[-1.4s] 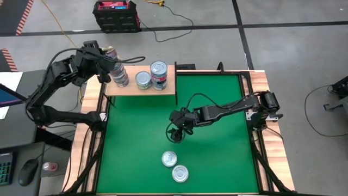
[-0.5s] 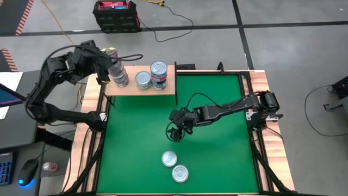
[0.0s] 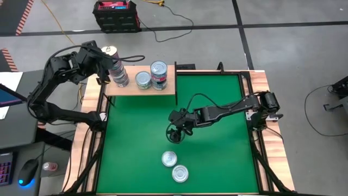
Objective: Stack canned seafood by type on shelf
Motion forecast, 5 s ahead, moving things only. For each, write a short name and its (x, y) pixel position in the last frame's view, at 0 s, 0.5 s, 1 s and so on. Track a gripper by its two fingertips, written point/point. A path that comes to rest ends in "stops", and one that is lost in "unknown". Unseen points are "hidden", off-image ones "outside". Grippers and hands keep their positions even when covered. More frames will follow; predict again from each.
green-label can: (180, 174) (180, 174) (180, 174) (180, 174) (180, 174) (180, 174) (181, 172) (183, 167) (184, 164) hidden (184, 167)
robot's left gripper: (105, 54)/(109, 64) (104, 55)/(108, 65) (130, 84)/(129, 94) (151, 122)/(148, 132) (158, 145)/(159, 154) (159, 147)/(161, 155) (158, 146)/(160, 154) (158, 146)/(160, 154) (159, 148)/(161, 155) (159, 142)/(160, 151) (156, 141)/(159, 149)
robot's right gripper: (167, 132)/(171, 124) (167, 132)/(170, 123) (174, 140)/(175, 131) (183, 148)/(183, 139) (186, 167)/(186, 157) (183, 170)/(185, 161) (185, 167)/(187, 158) (189, 157)/(193, 148) (194, 149)/(198, 140) (182, 173)/(187, 162) (183, 168)/(189, 159)

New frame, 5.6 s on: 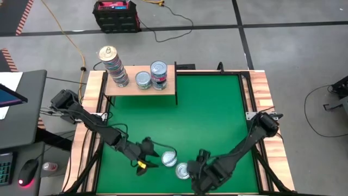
green-label can: (183, 171) (183, 171) (182, 170) (179, 164) (179, 148) (181, 143) stops
blue-label can: (169, 159) (169, 159) (168, 159) (167, 158) hidden (159, 151) stops
robot's left gripper: (159, 157)/(158, 166) (173, 165)/(171, 174) (177, 161)/(174, 170) (176, 158)/(173, 167) (172, 147)/(171, 156) (170, 143)/(170, 151) (173, 136)/(172, 144) (172, 137)/(171, 145) (168, 135)/(167, 144) stops
robot's right gripper: (190, 173)/(193, 162) (194, 178)/(196, 168) (190, 176)/(192, 166) (183, 166)/(186, 156) (179, 156)/(182, 146) (191, 154)/(194, 145) (193, 151)/(195, 141) (181, 146)/(183, 137) (189, 148)/(190, 138) (194, 145)/(195, 136) (193, 144)/(195, 135)

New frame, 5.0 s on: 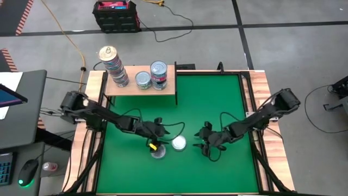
green-label can: (179, 143) (178, 143) (175, 142) (174, 138) (174, 134) (179, 134) (179, 133) (179, 133) (181, 133) (184, 133) (185, 133)
robot's left gripper: (170, 135)/(169, 143) (168, 136)/(166, 144) (166, 135)/(165, 143) (169, 137)/(168, 145) (171, 136)/(170, 144) (169, 136)/(169, 143) (171, 128)/(172, 135) (171, 130)/(172, 137) (172, 129)/(173, 137) (172, 130)/(172, 138) (172, 126)/(173, 133)
robot's right gripper: (193, 144)/(195, 135) (185, 146)/(187, 137) (183, 146)/(185, 137) (178, 145)/(179, 136) (168, 137)/(170, 127) (173, 133)/(176, 123) (186, 133)/(189, 125) (186, 132)/(190, 125) (190, 133)/(194, 126) (192, 131)/(196, 124) (187, 130)/(190, 121)

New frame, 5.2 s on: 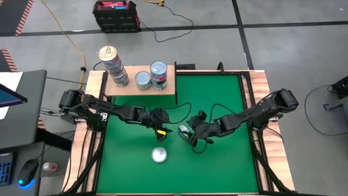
green-label can: (185, 133) (185, 132) (184, 132) (184, 132) (182, 132) (181, 130) (179, 126) (175, 123) (173, 122) (155, 105) (143, 90)
robot's left gripper: (170, 123)/(172, 131) (166, 123)/(168, 130) (165, 123)/(167, 131) (164, 125)/(166, 132) (166, 126)/(168, 133) (167, 123)/(168, 131) (171, 116)/(171, 128) (172, 114)/(172, 126) (172, 119)/(172, 124) (152, 101)/(154, 106) (137, 86)/(140, 91)
robot's right gripper: (183, 131)/(187, 121) (183, 132)/(188, 123) (182, 137)/(187, 128) (183, 135)/(189, 128) (181, 136)/(186, 129) (182, 135)/(184, 130) (181, 128)/(182, 122) (177, 127)/(178, 121) (175, 128)/(176, 121) (181, 113)/(184, 99) (181, 114)/(185, 102)

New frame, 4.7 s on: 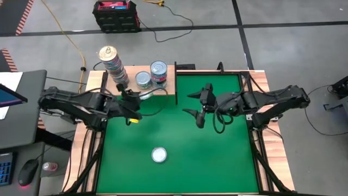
green-label can: (145, 95) (142, 87) (141, 81) (142, 78) (142, 77) (143, 77) (143, 77) (143, 78) hidden hidden hidden
robot's left gripper: (141, 93)/(144, 98) (136, 84)/(138, 89) (135, 76)/(136, 80) (137, 70)/(138, 75) (138, 70)/(138, 75) (139, 72)/(139, 80) (138, 74)/(139, 83) (138, 76)/(138, 85) (137, 78)/(137, 87) stops
robot's right gripper: (183, 109)/(187, 96) (186, 114)/(190, 102) (196, 98)/(202, 87) (197, 99)/(202, 88) (197, 100)/(202, 89) (194, 101)/(200, 90) stops

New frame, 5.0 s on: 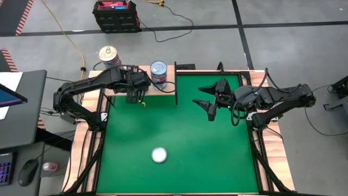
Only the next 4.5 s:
robot's left gripper: (136, 80)/(136, 89) (136, 79)/(136, 88) (142, 83)/(141, 93) (157, 134)/(153, 144) (148, 148)/(148, 157) (148, 150)/(148, 159) (147, 147)/(148, 159) (153, 147)/(153, 159) (156, 149)/(156, 158) (157, 149)/(158, 159)
robot's right gripper: (193, 99)/(199, 88) (193, 98)/(199, 87) (193, 96)/(198, 86) (191, 106)/(195, 95) (185, 146)/(187, 135) (174, 160)/(176, 150) (167, 160)/(168, 149) (165, 155)/(167, 144) (164, 158)/(165, 147) (157, 153)/(158, 141)

